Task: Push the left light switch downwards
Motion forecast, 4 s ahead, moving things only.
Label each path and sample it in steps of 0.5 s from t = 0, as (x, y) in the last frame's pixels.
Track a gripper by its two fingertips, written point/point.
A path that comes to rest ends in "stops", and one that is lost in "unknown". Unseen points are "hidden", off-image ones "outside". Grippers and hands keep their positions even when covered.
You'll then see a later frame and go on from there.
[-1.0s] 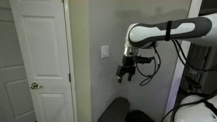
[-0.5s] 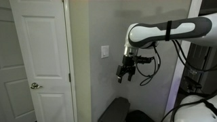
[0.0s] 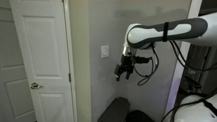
gripper: (127, 79)/(118, 81) (115, 72)/(107, 74) (107, 68)/(103, 69) (104, 61)/(104, 61) (105, 57)/(105, 57) (105, 55)/(105, 55) (104, 54)/(104, 54) (105, 55)/(105, 55) (106, 61)/(106, 61)

